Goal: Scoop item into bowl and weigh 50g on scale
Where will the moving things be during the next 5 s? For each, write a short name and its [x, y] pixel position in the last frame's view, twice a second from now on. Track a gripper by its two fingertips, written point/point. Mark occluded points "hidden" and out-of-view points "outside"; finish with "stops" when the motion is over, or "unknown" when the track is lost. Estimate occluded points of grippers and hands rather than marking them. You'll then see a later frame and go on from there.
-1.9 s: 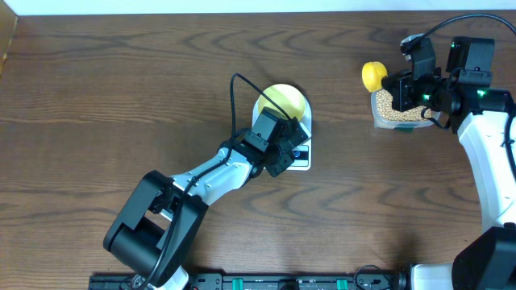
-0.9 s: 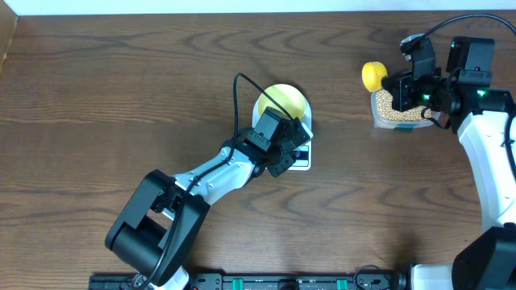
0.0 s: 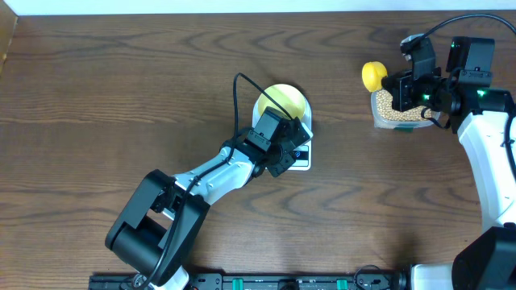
robot's left gripper: [287, 150]/[288, 152] [287, 151]/[287, 152] [288, 152]/[289, 153] [289, 153]/[290, 154] [285, 154]/[286, 155] [289, 147]/[290, 149] [282, 137]/[298, 157] [281, 134]/[298, 154] [290, 143]/[290, 144] [289, 144]/[290, 145] [288, 149]/[289, 150]

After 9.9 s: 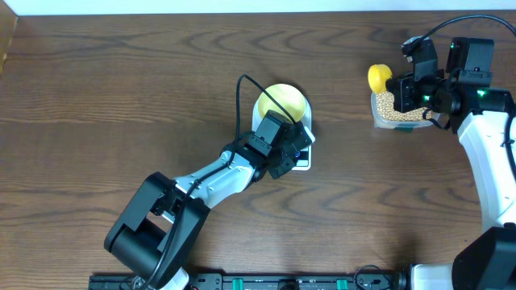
yellow measuring scoop: [385, 80] [385, 80] [385, 80] [385, 80] [385, 80] [391, 74] [413, 62] [429, 64] [425, 79] [422, 86] [421, 87]
robot's left gripper: [289, 150]/[290, 151] [289, 135]/[295, 143] [274, 124]/[299, 151] [260, 133]/[283, 161] [219, 120]/[248, 147] stops
robot's right gripper: [387, 84]/[387, 84] [387, 84]/[387, 84] [387, 84]/[387, 84] [387, 84]/[387, 84] [386, 84]/[386, 84] [388, 81]/[388, 81] [418, 60]/[418, 60] [431, 65]/[431, 65] [426, 82]/[426, 82] [425, 85]/[425, 85] [424, 88]/[424, 88]

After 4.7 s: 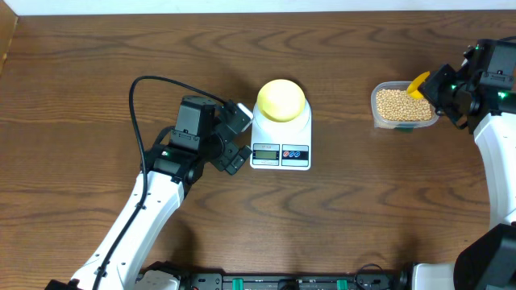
yellow measuring scoop: [422, 86] [421, 88] [424, 89] [430, 89] [426, 87] [414, 85] [409, 85] [408, 85] [407, 85] [403, 85] [397, 85]
robot's left gripper: [219, 119]/[247, 147] [219, 119]/[247, 147] [219, 119]/[247, 147] [219, 119]/[247, 147] [219, 119]/[247, 147] [219, 119]/[247, 147] [216, 108]/[245, 137] [227, 108]/[255, 136] [276, 140]/[303, 166] [268, 169]/[298, 189] [292, 139]/[293, 140]
robot's right gripper: [425, 86]/[425, 86] [424, 88]/[424, 88] [425, 88]/[425, 88] [434, 88]/[434, 88] [428, 87]/[428, 87] [415, 87]/[415, 87] [411, 87]/[411, 87] [410, 88]/[410, 88] [410, 88]/[410, 88] [402, 88]/[402, 88] [402, 88]/[402, 88]

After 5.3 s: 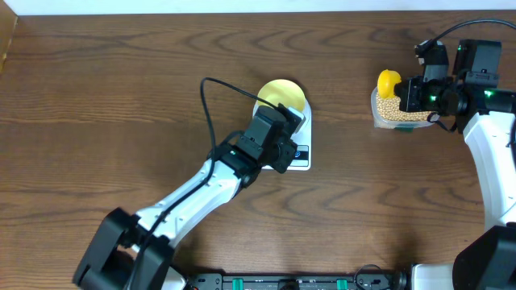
robot's left gripper: [289, 141]/[290, 142] [284, 149]/[285, 150] [290, 156]/[291, 157] [286, 148]/[287, 149] [286, 148]/[287, 149] [287, 150]/[288, 151] stops

